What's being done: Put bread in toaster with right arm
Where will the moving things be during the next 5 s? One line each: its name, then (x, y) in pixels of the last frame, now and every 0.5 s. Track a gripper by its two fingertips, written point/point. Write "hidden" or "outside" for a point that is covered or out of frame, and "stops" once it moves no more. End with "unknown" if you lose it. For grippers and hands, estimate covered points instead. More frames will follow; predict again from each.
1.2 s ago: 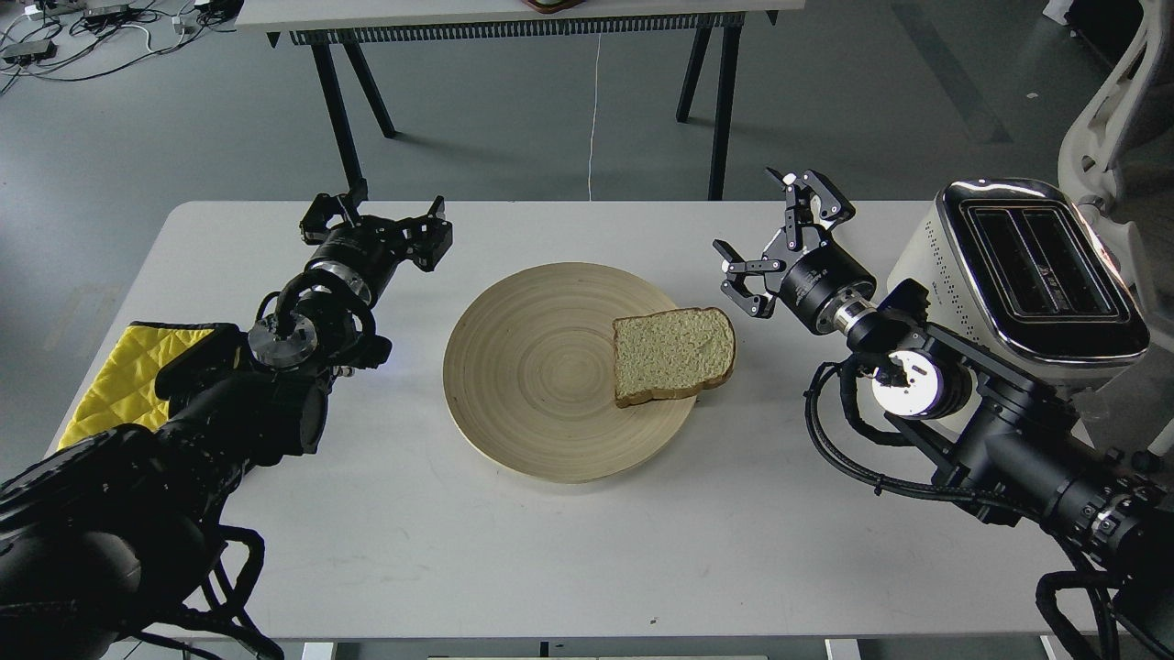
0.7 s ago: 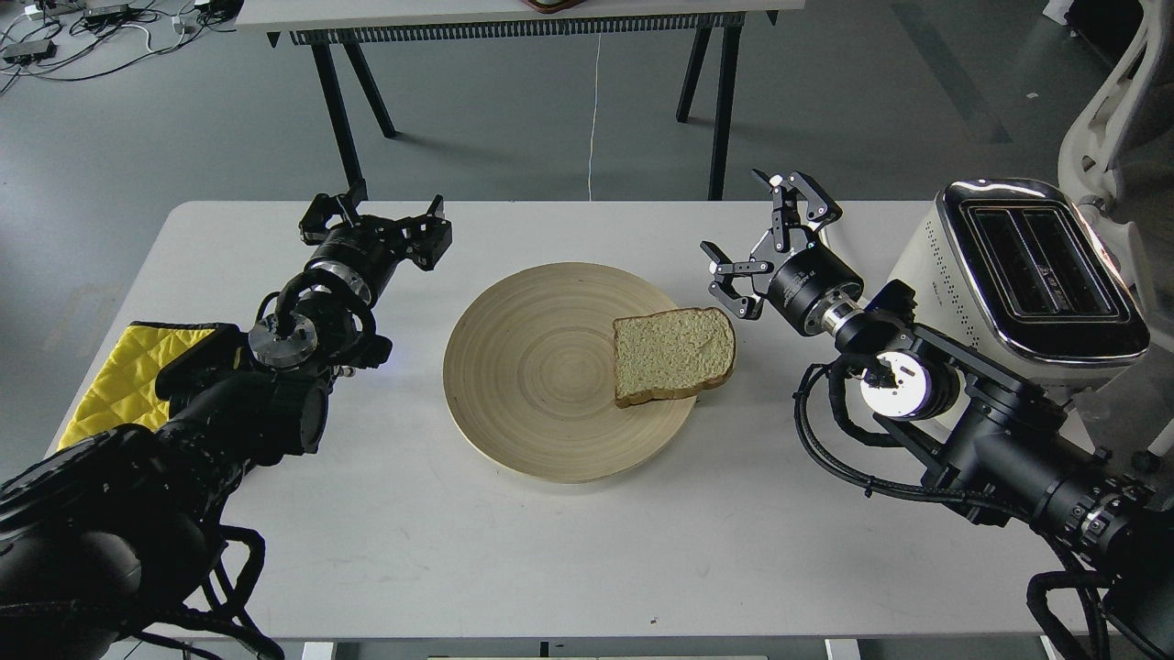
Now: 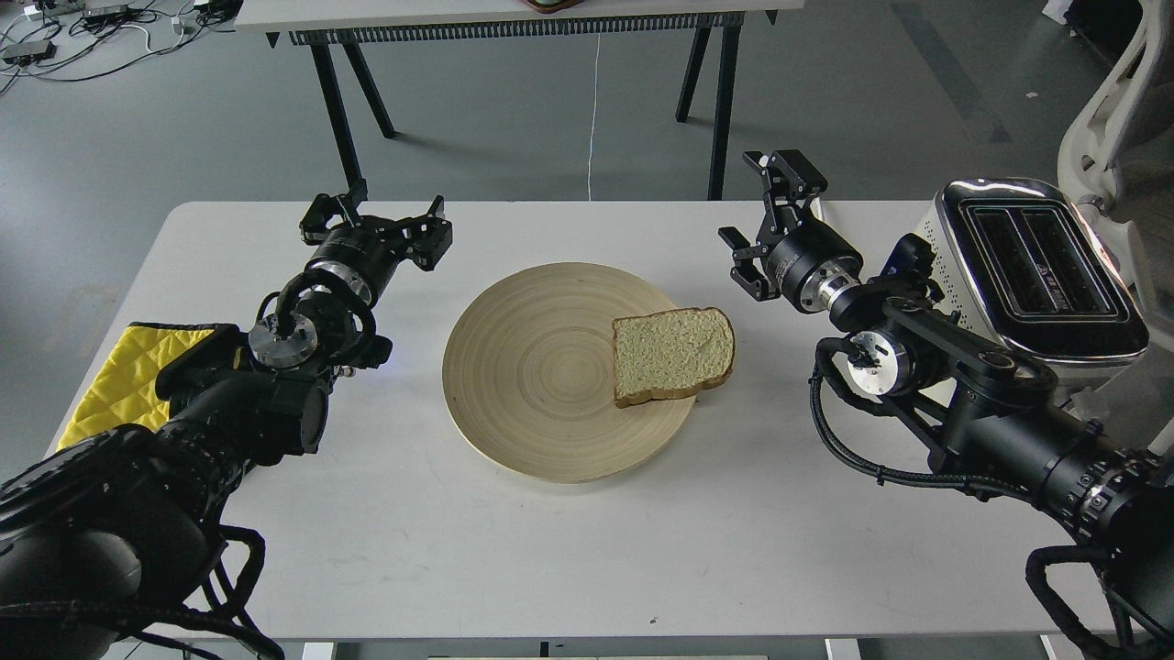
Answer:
slice of bread: (671, 354) (671, 354) (671, 354) (671, 354) (671, 354) (670, 354) (665, 354) (662, 353) (658, 342) (672, 278) (787, 145)
robot's right gripper: (752, 159)/(728, 227) (740, 205)/(748, 267) (748, 263)/(764, 319) (720, 299)/(738, 348) (717, 308)/(730, 341) (716, 316)/(726, 343) (707, 320)/(715, 340) (704, 320)/(709, 334) (706, 318)/(709, 327) (696, 259)/(699, 267) (837, 100)/(839, 109)

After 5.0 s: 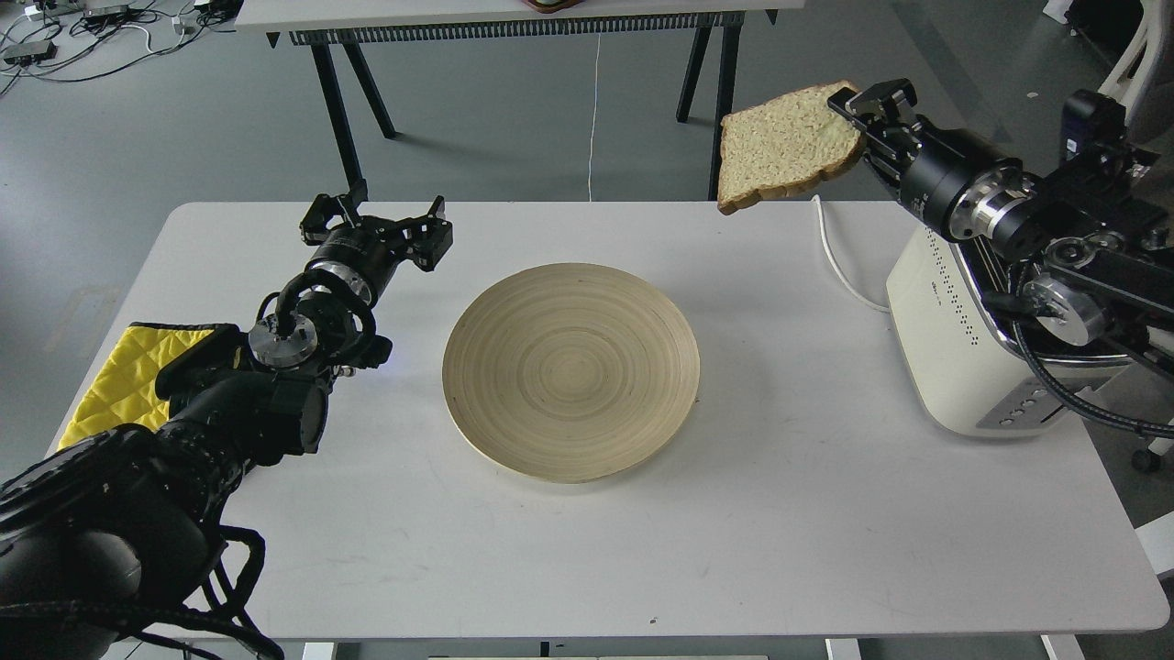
slice of bread: (787, 145) (987, 140) (1122, 170) (1091, 202) (1069, 222) (1061, 240) (1028, 254) (1009, 251) stops
robot's right gripper: (837, 100)/(839, 109) (1109, 51)/(1116, 59) outside (1137, 142)/(1147, 147) (1115, 161)/(1124, 166) (1098, 183)/(1112, 189) (1079, 174)/(1133, 200) (997, 122)/(1039, 175) (776, 119)/(778, 197) (763, 131)/(721, 208) unknown

